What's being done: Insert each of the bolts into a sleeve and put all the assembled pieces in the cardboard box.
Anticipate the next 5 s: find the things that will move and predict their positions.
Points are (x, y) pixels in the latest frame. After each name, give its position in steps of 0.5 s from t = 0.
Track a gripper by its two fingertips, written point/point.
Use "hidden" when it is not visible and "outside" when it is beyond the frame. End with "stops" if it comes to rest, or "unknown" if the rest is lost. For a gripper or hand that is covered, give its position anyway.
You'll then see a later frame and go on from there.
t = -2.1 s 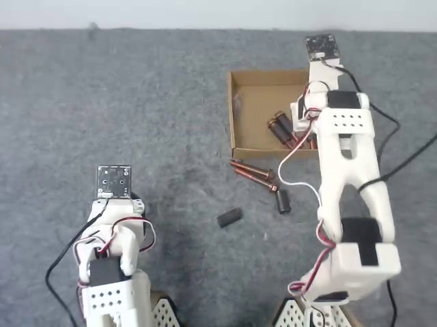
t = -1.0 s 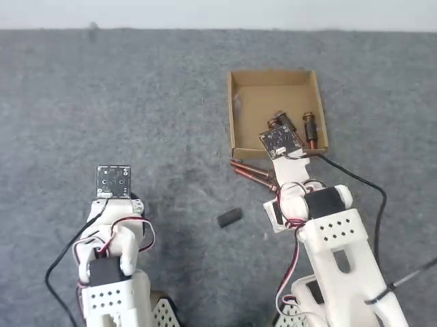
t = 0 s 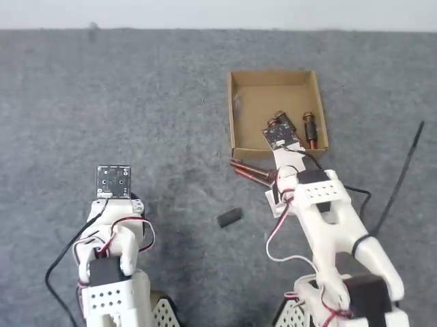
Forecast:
left gripper: (125, 196)/(132, 193) (125, 196)/(132, 193) (125, 196)/(132, 193) (125, 196)/(132, 193) (125, 196)/(132, 193) (113, 181)/(119, 179) (139, 170)/(145, 168) (165, 165)/(171, 165) (192, 181)/(197, 185) (218, 201)/(222, 210) (235, 192)/(239, 206)
right gripper: (274, 205)/(294, 200) (274, 205)/(292, 199) (274, 204)/(291, 199) (276, 203)/(289, 198) (307, 196)/(320, 195) (326, 185)/(338, 187) (352, 187)/(363, 192) (366, 190)/(377, 196) stops

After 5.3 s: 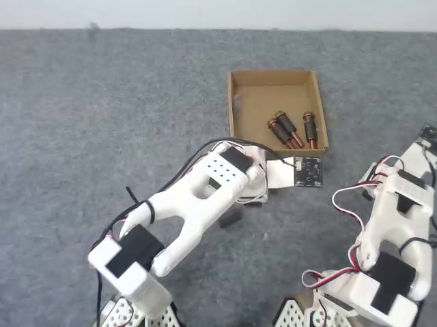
black sleeve: hidden hidden hidden hidden hidden hidden hidden hidden hidden (362, 109) (300, 95)
copper bolt: hidden hidden hidden hidden hidden hidden hidden (185, 179) (129, 186) (122, 187) (122, 185)
left gripper: (244, 186)/(250, 204) (251, 182)/(258, 205) (258, 179)/(264, 206) (262, 178)/(266, 196) (263, 174)/(267, 185) (258, 173)/(263, 181) (238, 170)/(245, 176) (184, 167)/(193, 169) (123, 172)/(133, 171) (116, 174)/(125, 172) (115, 172)/(125, 170)
right gripper: (366, 193)/(377, 200) (364, 192)/(375, 199) (363, 191)/(374, 198) (363, 191)/(374, 198) (362, 190)/(373, 198) (361, 190)/(371, 198) (361, 190)/(371, 198) (359, 189)/(370, 197) (362, 177)/(373, 184) (356, 118)/(370, 122) (292, 91)/(307, 91)

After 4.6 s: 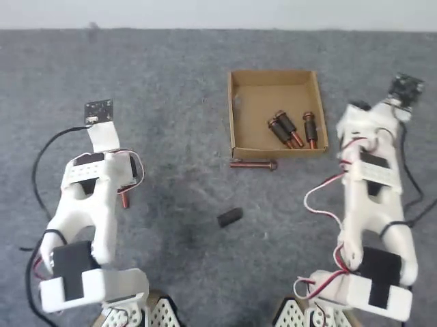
black sleeve: (362, 109) (284, 91) (233, 103) (227, 132) (236, 147) (242, 154) (249, 161) (248, 165) (247, 169) stops
copper bolt: (122, 187) (122, 185) (121, 182) (122, 181) (124, 181) (124, 181) (124, 181) hidden hidden (244, 128) (245, 136)
left gripper: (115, 174)/(125, 172) (115, 172)/(124, 170) (114, 169)/(124, 167) (116, 168)/(125, 166) (117, 168)/(126, 166) (117, 168)/(126, 166) (117, 168)/(126, 166) (161, 132)/(170, 132) (204, 112)/(213, 114) (239, 115)/(249, 119) (239, 124)/(249, 128)
right gripper: (354, 104)/(369, 108) (277, 87)/(292, 87) (225, 99)/(240, 96) (218, 128)/(234, 124) (227, 144)/(243, 139) (234, 151)/(249, 145) (240, 157)/(256, 152) (239, 162)/(255, 157) (238, 165)/(254, 161) stops

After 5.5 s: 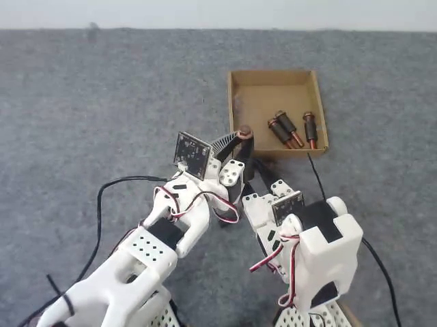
copper bolt: (246, 144) (246, 140) (244, 146) (245, 148) (250, 158) (250, 156) (241, 146) (238, 143) (240, 144) (243, 143) (247, 142)
left gripper: (240, 133)/(250, 136) (239, 127)/(251, 130) (238, 135)/(249, 138) (238, 137)/(250, 140) (243, 147)/(255, 151) (244, 145)/(257, 149) (235, 134)/(247, 137) (231, 131)/(243, 134) (233, 131)/(246, 135) (237, 131)/(249, 134) (241, 130)/(253, 134)

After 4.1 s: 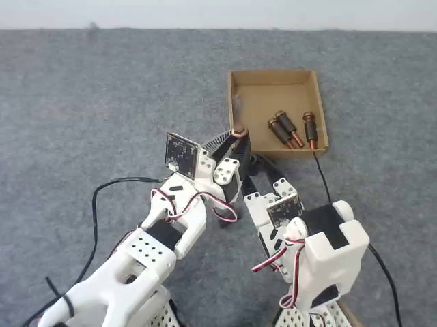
copper bolt: (240, 144) (244, 143) (248, 142) (251, 141) (250, 149) (249, 153) (249, 160) (250, 166) (256, 166) stops
left gripper: (234, 131)/(247, 135) (238, 131)/(250, 134) (242, 130)/(254, 134) (247, 129)/(257, 133) (245, 137)/(256, 141) (244, 141)/(255, 146) (242, 149)/(253, 154) (240, 156)/(255, 163) (240, 158)/(270, 175) (238, 156)/(268, 174) (228, 151)/(258, 170)

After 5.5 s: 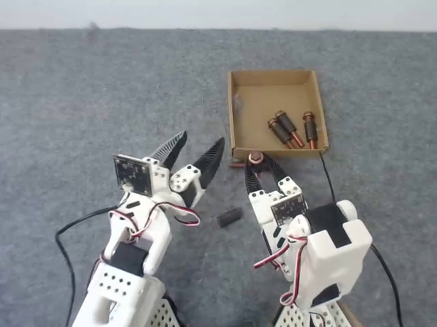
black sleeve: (256, 166) (256, 166) (256, 166) (259, 161) (257, 146) (253, 122) hidden hidden hidden hidden (264, 116)
copper bolt: (257, 166) (257, 166) (257, 166) (259, 161) (257, 148) (254, 123) (262, 104) hidden hidden hidden (264, 118)
left gripper: (186, 131)/(223, 138) (161, 163)/(194, 163) (140, 181)/(160, 178) (128, 184)/(135, 183) stops
right gripper: (248, 161)/(264, 156) (248, 161)/(264, 156) (248, 161)/(264, 156) (250, 157)/(266, 151) (248, 142)/(264, 137) (245, 121)/(261, 115) (254, 103)/(268, 99) (255, 113)/(271, 108) (255, 123)/(274, 117) (250, 144)/(270, 135) (230, 192)/(247, 179)

